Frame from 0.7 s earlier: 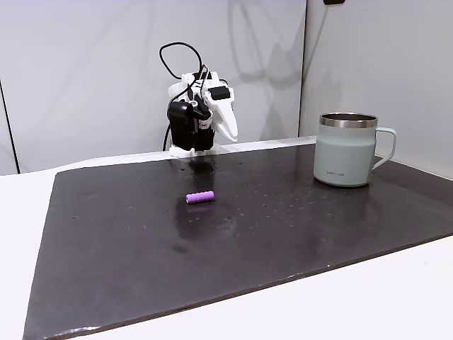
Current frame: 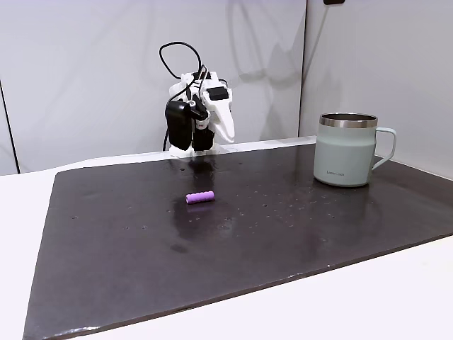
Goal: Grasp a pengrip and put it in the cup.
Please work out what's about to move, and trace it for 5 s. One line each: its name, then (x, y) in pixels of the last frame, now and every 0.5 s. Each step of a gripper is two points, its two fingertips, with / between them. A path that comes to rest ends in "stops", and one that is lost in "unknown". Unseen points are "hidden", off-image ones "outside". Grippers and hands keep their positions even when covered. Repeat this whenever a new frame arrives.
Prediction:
purple pen grip: (200, 198) (200, 198) (200, 198) (200, 198) (200, 198) (200, 198) (199, 196) (197, 165) (215, 111) (264, 84) (309, 76)
white robot gripper: (230, 143)/(232, 142) (212, 119)/(214, 108) (203, 116)/(209, 101) (200, 145)/(213, 136) (195, 169)/(208, 168) (194, 188)/(206, 192) (194, 195)/(203, 200) (195, 166)/(199, 167) (214, 111)/(218, 112) (262, 84)/(267, 85) (307, 75)/(313, 76)

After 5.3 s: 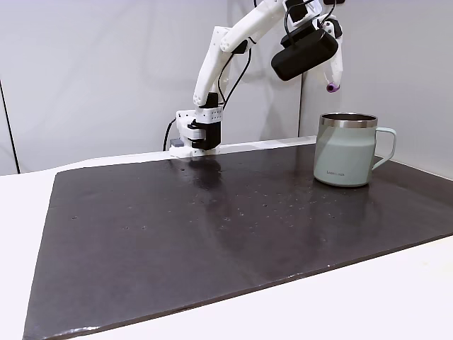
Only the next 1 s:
purple pen grip: (333, 87) (343, 98) hidden
white robot gripper: (331, 87)/(337, 87) (338, 94)/(356, 84) (336, 95)/(380, 67)

